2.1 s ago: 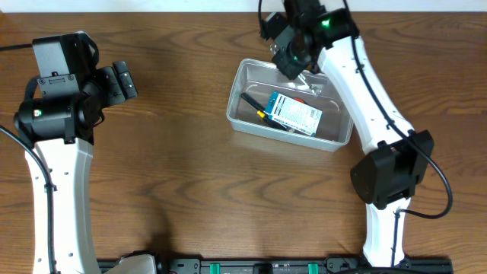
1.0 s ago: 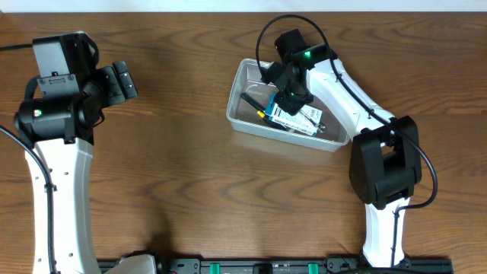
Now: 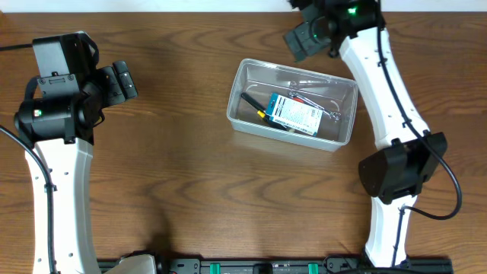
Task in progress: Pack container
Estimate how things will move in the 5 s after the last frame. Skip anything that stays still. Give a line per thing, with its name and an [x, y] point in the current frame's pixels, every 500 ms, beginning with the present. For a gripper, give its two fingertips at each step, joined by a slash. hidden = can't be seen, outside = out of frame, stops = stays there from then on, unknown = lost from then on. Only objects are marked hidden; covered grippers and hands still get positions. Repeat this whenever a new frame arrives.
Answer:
robot's right gripper: [295, 44]/[330, 25] [319, 40]/[357, 29] [322, 49]/[361, 40] [313, 54]/[350, 46] [312, 54]/[350, 46] [312, 53]/[350, 45] [367, 30]/[433, 13] [432, 103]/outside [397, 132]/[457, 131] [365, 143]/[409, 141] [353, 150]/[394, 147]

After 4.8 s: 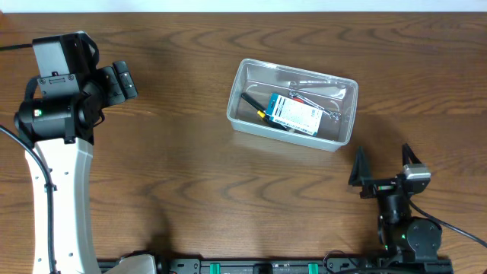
robot's left gripper: [80, 91]/[124, 76] [80, 91]/[124, 76] [80, 91]/[124, 76] [80, 91]/[124, 76] [80, 91]/[124, 76] [72, 82]/[118, 67] outside/[60, 107] [39, 178]/[93, 157] [96, 159]/[130, 141] [108, 163]/[139, 146] [115, 165]/[144, 149]
robot's right gripper: [359, 147]/[401, 145] [345, 155]/[385, 149] stops

